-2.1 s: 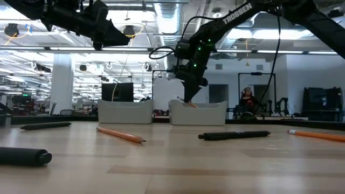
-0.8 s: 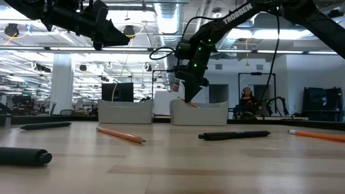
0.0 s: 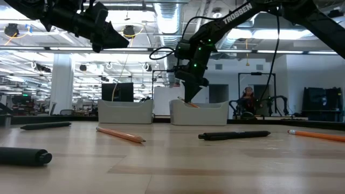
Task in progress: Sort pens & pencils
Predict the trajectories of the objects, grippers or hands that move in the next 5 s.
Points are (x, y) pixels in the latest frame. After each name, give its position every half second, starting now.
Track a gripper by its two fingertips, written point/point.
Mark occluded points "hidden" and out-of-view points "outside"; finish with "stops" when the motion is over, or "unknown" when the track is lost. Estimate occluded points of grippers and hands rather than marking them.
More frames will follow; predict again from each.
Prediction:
robot's right gripper: (186, 102)/(187, 102) (186, 102)/(187, 102) (186, 102)/(187, 102) (185, 102)/(188, 102) (186, 94)/(189, 95) (183, 64)/(186, 66) (188, 53)/(189, 56) (214, 56)/(213, 59) (240, 52)/(239, 56) (280, 80)/(285, 82) (298, 93)/(307, 95)

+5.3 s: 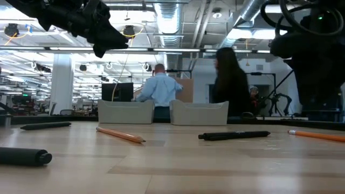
orange pencil: (326, 136) (326, 136) (326, 136) (326, 136) (326, 136) (339, 136) (338, 136) (338, 136) (336, 136) stops
robot's right gripper: (303, 104)/(320, 105) (303, 104)/(321, 105) (303, 102)/(324, 105) (318, 117)/outside (329, 131)/outside (337, 136)/outside (342, 137)/outside outside outside stops

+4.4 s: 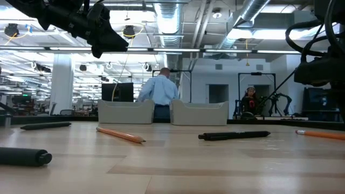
orange pencil: (335, 136) (335, 136) (334, 136) (326, 126) (294, 108) (240, 85) (215, 73) (210, 70) (202, 79) (200, 94) (202, 102)
robot's left gripper: (127, 50)/(128, 46) (127, 50)/(128, 46) (127, 50)/(128, 46) (127, 50)/(128, 46) (127, 50)/(128, 46) (127, 50)/(128, 46) (127, 51)/(128, 47) (126, 52)/(127, 49) (126, 52)/(127, 49) (126, 53)/(127, 50) (124, 57)/(125, 54)
robot's right gripper: outside outside outside (335, 127)/(340, 127) (278, 106)/(281, 106) (229, 82)/(231, 83) (211, 71)/(213, 71) (208, 69)/(210, 69) (199, 72)/(200, 72) (196, 94)/(197, 94) (201, 101)/(202, 100)

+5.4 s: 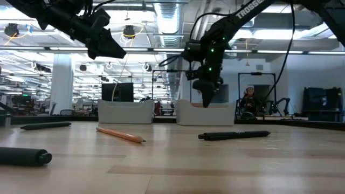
robot's left gripper: (124, 57)/(125, 55) (124, 57)/(125, 55) (124, 57)/(125, 55) (124, 57)/(125, 55) (124, 57)/(125, 55) (123, 58)/(125, 55) (122, 60)/(123, 57) (121, 60)/(122, 56) (117, 53)/(114, 48) (88, 28)/(77, 18) (86, 62)/(73, 54)
robot's right gripper: (205, 107)/(206, 106) (203, 106)/(204, 105) (203, 106)/(204, 105) (203, 103)/(204, 102) (191, 65)/(193, 65) (187, 36)/(188, 37) (179, 31)/(180, 33) (166, 56)/(169, 60) (169, 52)/(172, 59) (191, 45)/(190, 54) (201, 65)/(198, 70)

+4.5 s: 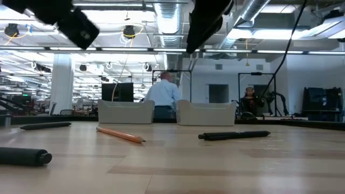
robot's left gripper: (88, 28)/(77, 18) (86, 62)/(73, 54) (92, 84)/(70, 77) (100, 90)/(75, 87) (109, 108)/(85, 112) (113, 120)/(89, 125) (112, 123)/(90, 126) (105, 135)/(88, 138) (107, 131)/(95, 132) (104, 131)/(96, 132) (102, 131)/(99, 131)
robot's right gripper: (191, 45)/(190, 54) (201, 65)/(198, 70) (193, 66)/(191, 72) (190, 66)/(190, 72) (192, 66)/(191, 72) (194, 68)/(193, 73) (194, 68)/(193, 73) (194, 70)/(193, 75) stops

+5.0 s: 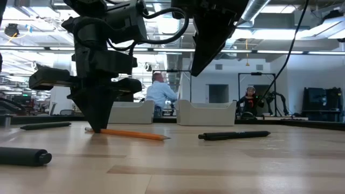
orange pencil: (128, 134) (129, 133) (137, 126) (152, 106) (167, 77) (176, 54) (174, 54) (176, 51) (179, 47) (181, 44) (181, 44)
robot's left gripper: (102, 131)/(99, 131) (102, 131)/(100, 131) (105, 128)/(104, 128) (123, 106)/(121, 106) (141, 81)/(140, 81) (152, 60)/(152, 60) (149, 60)/(148, 59) (152, 58)/(151, 57) (156, 55)/(155, 54) (157, 52)/(156, 51) (157, 52)/(157, 51)
robot's right gripper: (196, 71)/(195, 75) (197, 71)/(196, 76) (201, 73)/(199, 77) (207, 67)/(205, 70) (201, 35)/(201, 42) (202, 40)/(202, 44) (201, 45)/(202, 46) stops

